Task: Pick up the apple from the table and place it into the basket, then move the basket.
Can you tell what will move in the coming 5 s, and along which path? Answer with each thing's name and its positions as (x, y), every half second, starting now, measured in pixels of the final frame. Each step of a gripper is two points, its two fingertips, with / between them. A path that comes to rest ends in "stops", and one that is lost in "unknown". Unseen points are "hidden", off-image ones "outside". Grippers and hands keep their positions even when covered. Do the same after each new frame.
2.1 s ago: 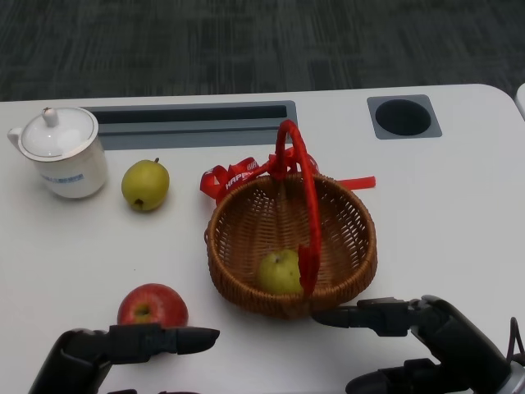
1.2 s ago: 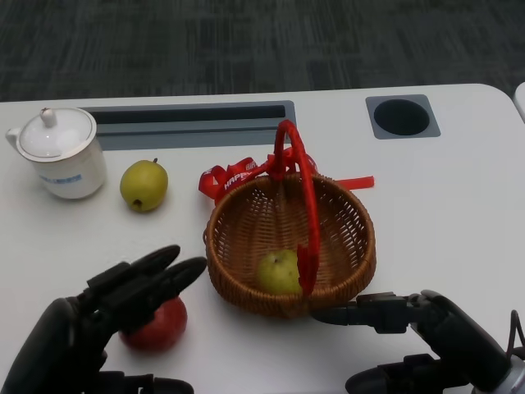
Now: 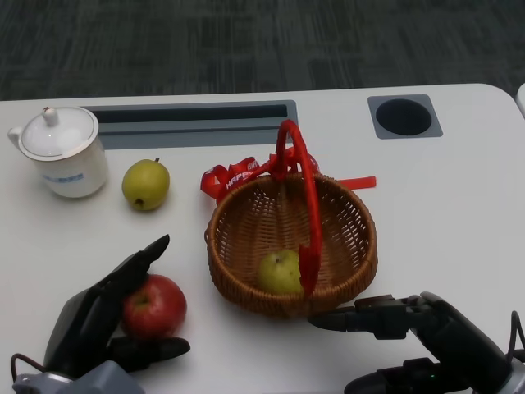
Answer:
red apple: (153, 308) (161, 296) (170, 284) (179, 272) (225, 221) (254, 219) (258, 228) (264, 222) stops
left gripper: (189, 346)/(169, 238) (199, 336)/(185, 234) (209, 326)/(201, 229) (220, 316)/(217, 225) (268, 272)/(264, 169) (289, 265)/(290, 169) (282, 273)/(278, 155) (259, 291)/(256, 149) (214, 337)/(222, 209) (173, 358)/(197, 253) (174, 365)/(198, 267)
right gripper: (345, 390)/(308, 319) (346, 391)/(309, 322) (347, 392)/(309, 325) (348, 392)/(309, 328) (348, 392)/(306, 330) (353, 392)/(309, 332) (367, 387)/(325, 321) (385, 359)/(344, 289) (408, 315)/(348, 252) (401, 271)/(333, 222) (396, 269)/(329, 232)

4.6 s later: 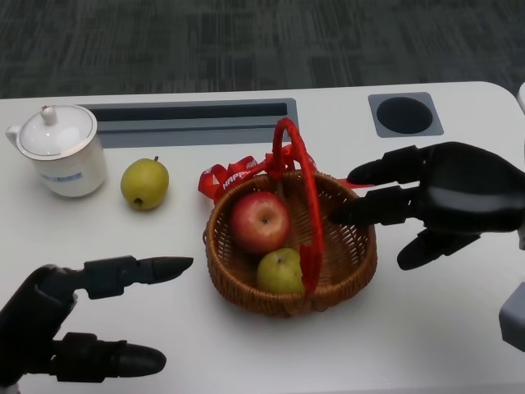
red apple: (260, 222) (260, 224) (260, 225) (271, 212) (268, 206) (283, 188) (355, 150) (416, 117) (413, 117) stops
wicker basket with red handle: (290, 232) (291, 233) (292, 235) (300, 226) (293, 222) (303, 203) (364, 164) (416, 130) (413, 132) stops
left gripper: (165, 360)/(193, 261) (177, 366)/(200, 268) (189, 372)/(207, 275) (196, 380)/(208, 283) (196, 383)/(204, 289) (194, 387)/(199, 296) outside outside (191, 392)/(196, 386) (193, 392)/(200, 360) (180, 392)/(188, 317)
right gripper: (399, 262)/(329, 217) (395, 271)/(329, 236) (391, 281)/(328, 255) (390, 284)/(341, 266) (376, 279)/(329, 270) (373, 271)/(326, 251) (406, 233)/(369, 201) (435, 200)/(406, 157) (435, 203)/(401, 153) (448, 207)/(418, 130) (433, 239)/(402, 140)

